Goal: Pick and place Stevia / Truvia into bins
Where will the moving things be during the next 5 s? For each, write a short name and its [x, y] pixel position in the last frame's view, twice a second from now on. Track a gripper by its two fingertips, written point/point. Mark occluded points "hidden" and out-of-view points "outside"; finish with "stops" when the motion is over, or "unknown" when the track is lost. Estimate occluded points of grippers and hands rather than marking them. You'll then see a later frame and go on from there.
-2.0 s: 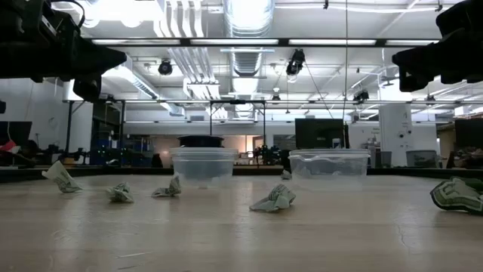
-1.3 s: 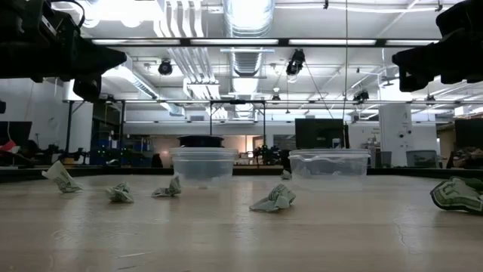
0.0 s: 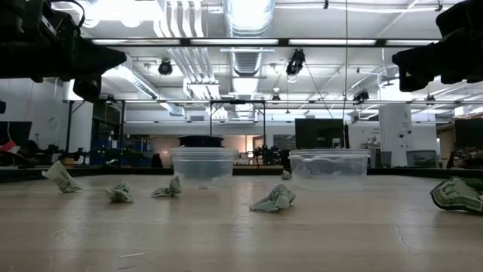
robot's left gripper: [127, 67]/[127, 67] [127, 67]/[127, 67] [127, 68]/[127, 67] [127, 68]/[127, 68] [123, 26]/[123, 26] outside outside outside outside outside outside
robot's right gripper: [395, 59]/[393, 60] [395, 59]/[393, 60] [395, 58]/[393, 59] [399, 4]/[397, 6] outside outside outside outside outside outside [335, 22]/[335, 23]

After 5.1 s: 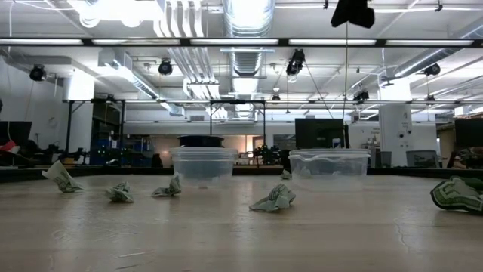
small crumpled sweetener packet: [337, 175] [337, 175] [337, 175] [337, 175] [337, 175] [337, 175] [337, 175] [336, 174] [335, 174] [320, 139] [299, 87]
robot's right gripper: [332, 26]/[333, 27] [327, 45]/[325, 52] [332, 76]/[324, 92] [336, 121]/[328, 132] [334, 151]/[327, 157] [339, 167]/[331, 169] [346, 178]/[337, 177] [337, 176]/[333, 176] [334, 175]/[334, 176] [315, 141]/[315, 141] [302, 84]/[302, 84]

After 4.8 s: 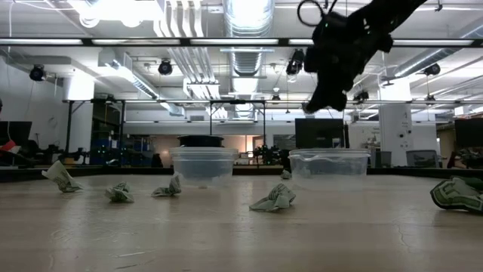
small crumpled sweetener packet: [307, 107] [293, 70] [299, 75] [307, 118] [313, 175] stops
small crumpled sweetener packet: [286, 175] [286, 175] [286, 175] [286, 175] [286, 175] [286, 175] [286, 175] [286, 175] [288, 175] [289, 175] [283, 155]
robot's right gripper: [309, 110]/[309, 110] [297, 74]/[297, 74] [300, 77]/[299, 77] [312, 79]/[310, 88] [308, 95]/[307, 105] [308, 125]/[309, 131] [283, 137]/[283, 141] [286, 151]/[286, 155] [289, 170]/[289, 173] [290, 173]/[291, 174] [288, 169]/[288, 169]

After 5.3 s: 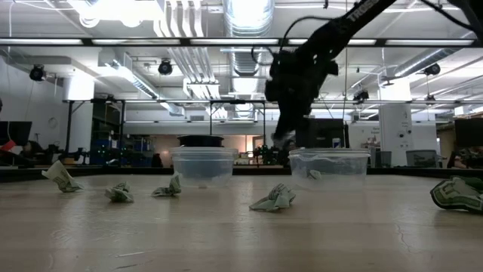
small crumpled sweetener packet: [279, 141] [269, 80] [275, 57] [297, 65] [308, 79] [309, 100] [316, 142] [323, 184] stops
robot's right gripper: [277, 137]/[277, 137] [270, 81]/[270, 81] [279, 58]/[279, 58] [302, 59]/[302, 59] [311, 84]/[311, 85] [308, 83]/[308, 85] [322, 94]/[323, 102] [326, 113]/[326, 119] [327, 137]/[325, 142] [306, 147]/[304, 151] [300, 155]/[298, 159]

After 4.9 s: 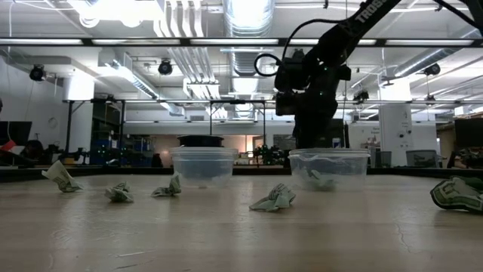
small crumpled sweetener packet: [306, 173] [306, 173] [306, 173] [306, 173] [305, 173] [304, 173] [295, 160] [284, 143] [279, 106] [282, 72] [290, 64]
robot's right gripper: [299, 156]/[298, 160] [313, 163]/[310, 167] [308, 164]/[306, 167] [310, 176]/[307, 179] [303, 174]/[301, 177] [298, 173]/[297, 175] [306, 177]/[306, 178] [295, 163]/[295, 163] [275, 102]/[275, 102] [285, 70]/[285, 70] [292, 62]/[292, 62]

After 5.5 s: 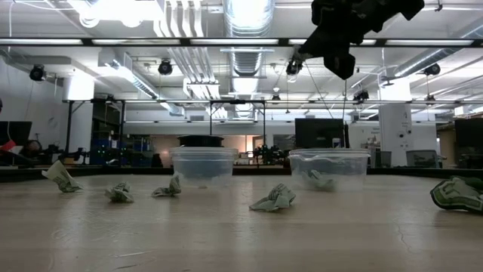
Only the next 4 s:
small crumpled sweetener packet: [298, 56] [310, 107] [317, 176] [323, 178] stops
robot's right gripper: [301, 55]/[301, 55] [314, 65]/[314, 66] [316, 55]/[315, 72] [353, 20]/[341, 45] [429, 22]/[405, 47] [477, 40]/[440, 63] outside/[459, 117] outside/[451, 166] outside/[461, 204]

